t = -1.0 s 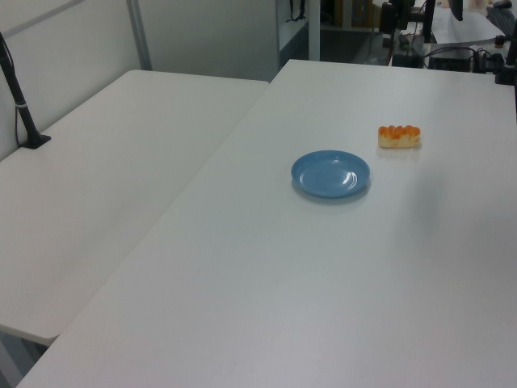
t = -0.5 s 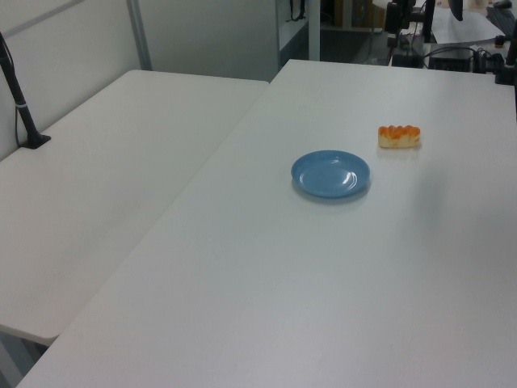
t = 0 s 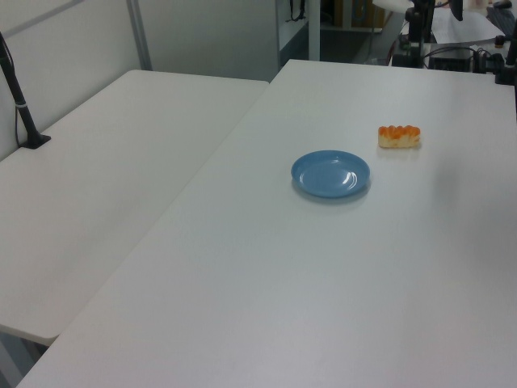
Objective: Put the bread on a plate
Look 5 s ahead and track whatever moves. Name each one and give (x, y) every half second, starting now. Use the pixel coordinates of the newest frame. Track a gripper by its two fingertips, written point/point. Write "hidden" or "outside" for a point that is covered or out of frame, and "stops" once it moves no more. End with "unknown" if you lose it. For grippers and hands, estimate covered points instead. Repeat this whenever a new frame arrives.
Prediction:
orange-topped bread roll: (399, 137) (399, 137) (399, 137) (399, 137) (399, 137) (399, 137) (400, 139) (398, 138) (380, 128) (357, 133) (347, 133)
gripper: (422, 37)/(415, 54) (419, 76)/(414, 93) (419, 95)/(421, 112) (404, 112)/(407, 129) (399, 123)/(401, 139) (397, 126)/(399, 142) (397, 129)/(399, 144) (397, 136)/(398, 143) (382, 128)/(383, 134) (352, 131)/(348, 137) (345, 125)/(340, 130)

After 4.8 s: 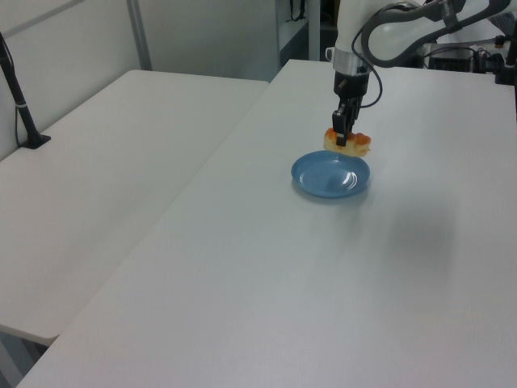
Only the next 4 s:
orange-topped bread roll: (347, 142) (347, 124) (345, 139) (338, 156) (332, 166) stops
gripper: (347, 140)/(342, 145) (346, 117)/(340, 122) (347, 134)/(340, 140) (339, 155)/(332, 161) (336, 156)/(324, 166) (339, 146)/(319, 162) (361, 81)/(343, 100) (407, 15)/(394, 31) (398, 25)/(378, 39)

